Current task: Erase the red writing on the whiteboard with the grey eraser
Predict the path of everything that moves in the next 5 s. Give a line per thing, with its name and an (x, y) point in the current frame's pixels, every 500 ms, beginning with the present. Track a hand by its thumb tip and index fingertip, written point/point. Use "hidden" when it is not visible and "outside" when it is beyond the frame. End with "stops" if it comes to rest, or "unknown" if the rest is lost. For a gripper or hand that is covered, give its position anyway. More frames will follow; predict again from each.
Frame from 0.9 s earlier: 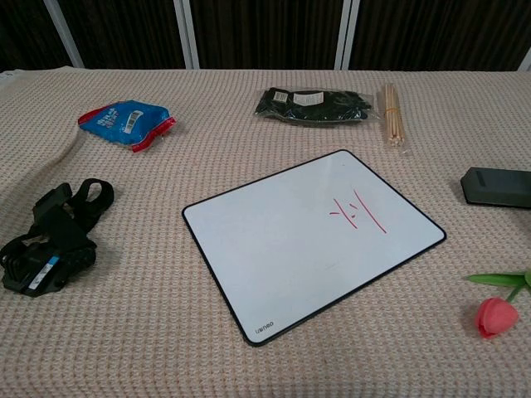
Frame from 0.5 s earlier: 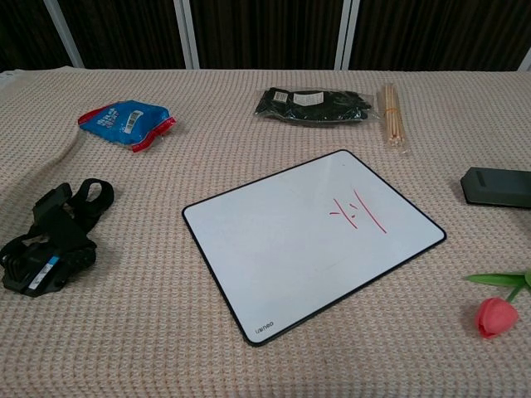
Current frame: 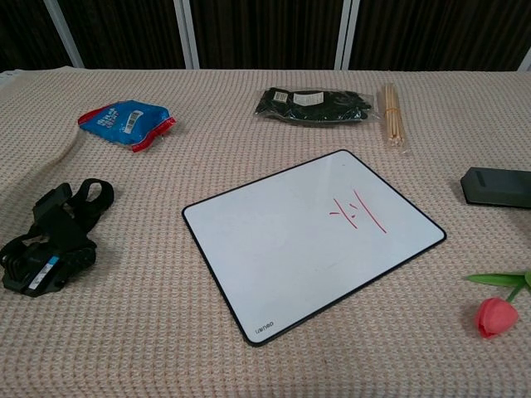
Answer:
grey eraser: (505, 187) (505, 187) (505, 187) (505, 187) (505, 187) (504, 186) (499, 177) (436, 168) (359, 179) (341, 185) (363, 209)
right robot hand: outside outside outside (529, 188)/(505, 133) (521, 204)/(493, 155) (508, 200)/(483, 168) (506, 192)/(478, 162) (450, 182)/(417, 153) (373, 191)/(340, 165) (353, 197)/(322, 170) (378, 226)/(343, 193)

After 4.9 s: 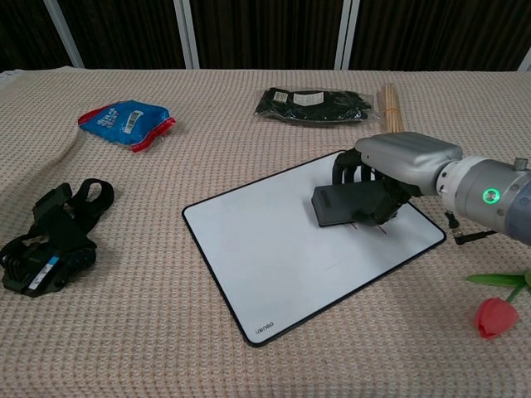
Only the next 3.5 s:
grey eraser: (355, 203) (394, 235) (410, 201) (437, 173) (483, 166) (485, 175) stops
right robot hand: (369, 218)/(336, 187) (412, 256)/(373, 216) (422, 219)/(389, 185) (444, 188)/(416, 159) (489, 181)/(458, 147) (487, 199)/(449, 137) outside outside

